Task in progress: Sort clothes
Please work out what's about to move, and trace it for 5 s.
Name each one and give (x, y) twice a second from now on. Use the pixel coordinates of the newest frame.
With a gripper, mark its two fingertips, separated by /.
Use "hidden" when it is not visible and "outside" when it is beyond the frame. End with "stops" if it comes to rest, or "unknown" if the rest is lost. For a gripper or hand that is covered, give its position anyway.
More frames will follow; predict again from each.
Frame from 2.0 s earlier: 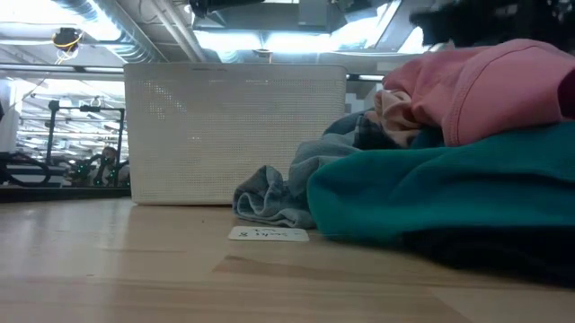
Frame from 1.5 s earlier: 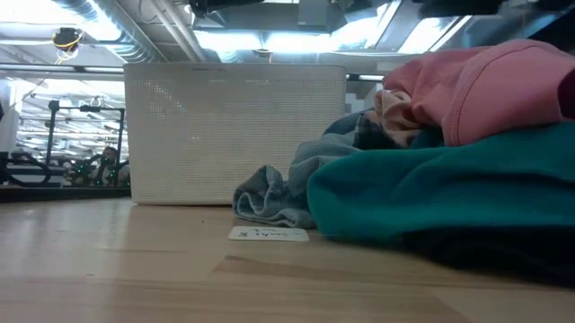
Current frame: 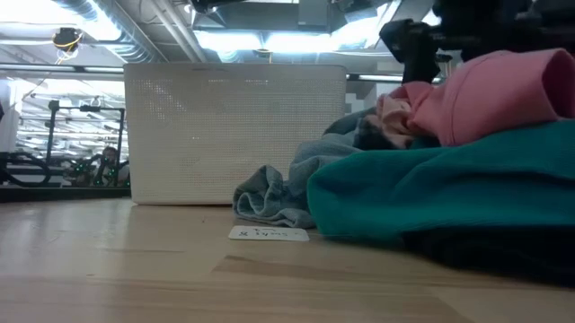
pink garment: (487, 99) (444, 75) (373, 32) (317, 34) (279, 42) hidden hidden hidden hidden hidden hidden
teal sock: (467, 128) (476, 114) (478, 110) stops
robot's left gripper: outside outside outside outside outside outside (264, 2)/outside stops
robot's right gripper: (442, 113)/(400, 106) (398, 27)/(393, 26) outside outside outside (286, 32)/(286, 25) (318, 14)/(307, 9) (383, 15)/(352, 18) (427, 74)/(384, 70) (409, 89)/(369, 82) (407, 103)/(379, 98)

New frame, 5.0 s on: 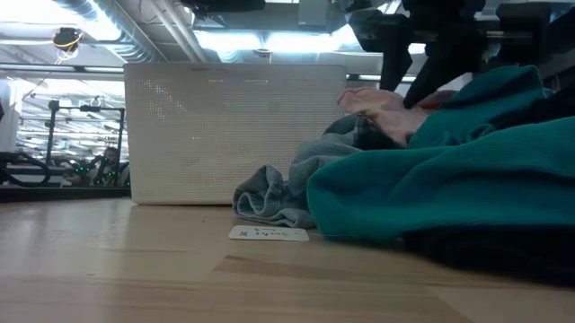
peach sock: (395, 115) (394, 106) (383, 72) (339, 54) (325, 19) (303, 24) (290, 48) hidden hidden hidden hidden
robot's right gripper: (406, 103)/(381, 98) (389, 89)/(385, 88) outside outside outside outside (294, 7)/(294, 7) (294, 50)/(293, 46) (324, 33)/(320, 26) (376, 34)/(362, 32) (428, 77)/(408, 72)

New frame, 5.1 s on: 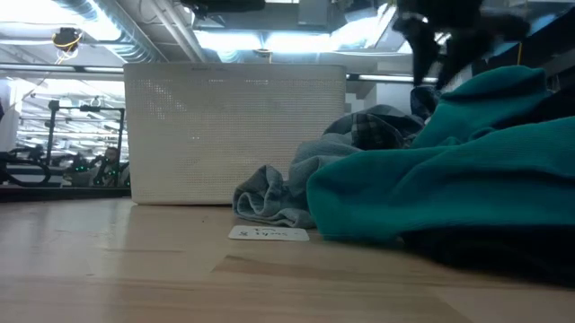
teal sock: (480, 108) (489, 108) (499, 98) (501, 95) (501, 95) (501, 95) (497, 105) (484, 123) (473, 123) (428, 89) (373, 49)
black pants: (503, 202) (498, 208) stops
blue plaid garment: (436, 148) (434, 151) (434, 147) (446, 133) (449, 130) (449, 130) (449, 132) (449, 135) stops
light blue jeans: (382, 184) (375, 188) stops
robot's right gripper: (435, 89)/(415, 84) (443, 170)/(415, 156) (447, 187)/(419, 172) (456, 80)/(424, 77) (475, 40)/(440, 40) outside/(493, 12) (549, 68)/(486, 72) (544, 107)/(486, 105) (509, 119)/(493, 116) (479, 40)/(475, 40) outside

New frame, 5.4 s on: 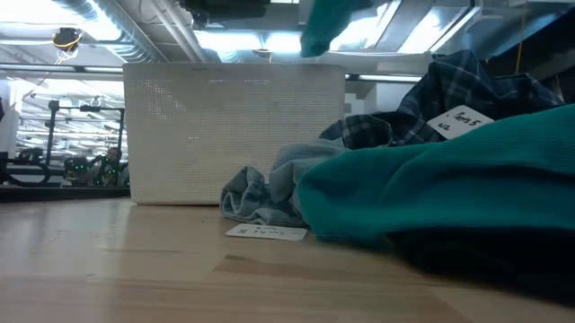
teal sock: (329, 16) (313, 38) (300, 56) hidden hidden hidden hidden hidden hidden hidden hidden
teal sock with white tag: (444, 181) (444, 181) (444, 181) (444, 181) (444, 181) (444, 181) (444, 181) (442, 182) (432, 171) (399, 92) (329, 17)
robot's left gripper: (265, 10)/(269, 1) (265, 10)/(269, 1) (265, 10)/(269, 1) (265, 11)/(269, 2) (265, 11)/(269, 1) (263, 18)/(266, 9) (259, 26)/(263, 16) (259, 26)/(262, 17) (258, 29)/(261, 21) stops
robot's right gripper: outside outside (305, 43)/(304, 40) (321, 27)/(313, 17) (397, 17)/(362, 13) (456, 88)/(397, 64) (435, 187)/(379, 152) (439, 198)/(382, 156) (379, 175)/(372, 170) (341, 98)/(340, 96) outside

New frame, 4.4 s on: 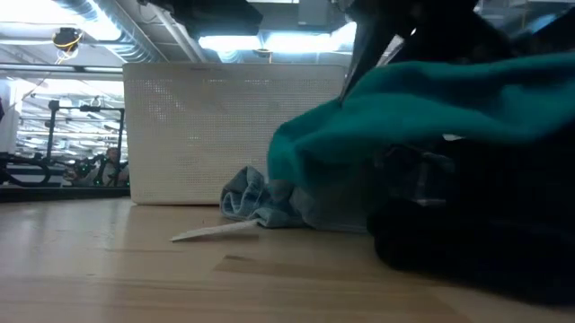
teal sock with white tag: (415, 109) (336, 24) (316, 9) (309, 14) (312, 42) (319, 62) hidden hidden hidden hidden hidden
robot's right gripper: (347, 108)/(346, 107) (330, 15)/(330, 15) outside outside (304, 30)/(305, 22) (324, 48)/(319, 40) (310, 24)/(307, 16) outside outside outside/(547, 59) outside/(530, 119)

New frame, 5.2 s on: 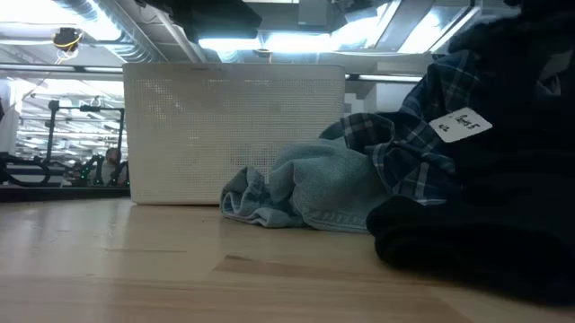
black pants: (494, 208) (494, 209) (496, 214) (498, 202) (459, 118) (399, 67) (337, 51) (291, 42) (305, 61) hidden hidden
blue plaid garment: (449, 136) (450, 138) (453, 149) (453, 145) (459, 145) (465, 145) stops
robot's right gripper: outside/(512, 116) (536, 116)/(481, 121) (510, 188)/(468, 174) (504, 161)/(497, 159) (457, 6)/(454, 6) outside outside outside (304, 47)/(304, 45) (313, 10)/(311, 4) outside

